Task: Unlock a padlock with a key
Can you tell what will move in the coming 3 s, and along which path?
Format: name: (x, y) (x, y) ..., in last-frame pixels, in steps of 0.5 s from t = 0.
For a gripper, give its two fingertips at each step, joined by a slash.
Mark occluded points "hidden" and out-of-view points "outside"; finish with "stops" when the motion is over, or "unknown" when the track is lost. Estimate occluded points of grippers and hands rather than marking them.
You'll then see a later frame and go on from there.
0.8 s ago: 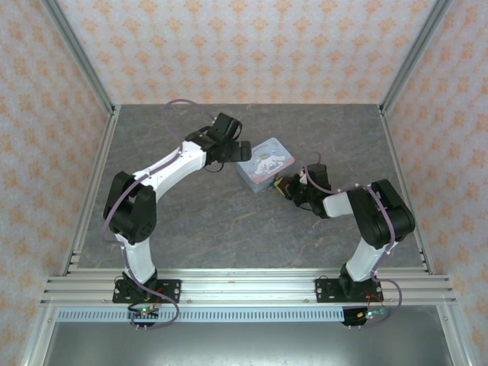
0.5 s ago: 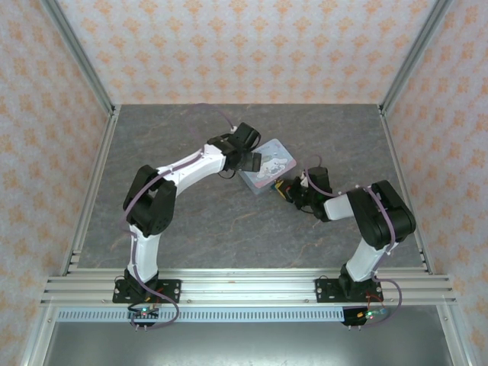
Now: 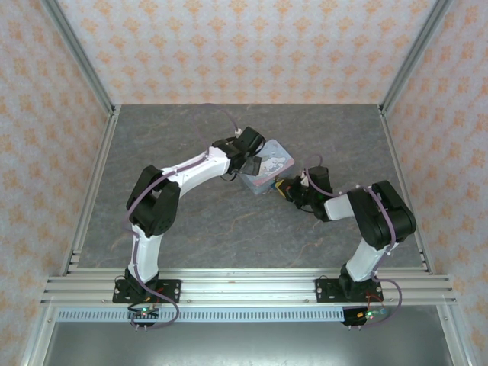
small blue padlock: (272, 187) (272, 183) (277, 182) (285, 193) (291, 206) stops
small metal key: (278, 186) (278, 183) (281, 180) hidden (298, 203) stops
robot's left gripper: (230, 159)/(252, 165) (231, 159)/(252, 164) (233, 159)/(253, 164) (232, 159)/(253, 164) (223, 161)/(249, 168) (166, 142)/(197, 139) (126, 172)/(154, 165)
robot's right gripper: (274, 186)/(274, 186) (274, 183)/(274, 183) (278, 179)/(278, 179) (284, 193)/(284, 193) (287, 196)/(299, 207) (317, 150)/(338, 163) (335, 164)/(363, 170)

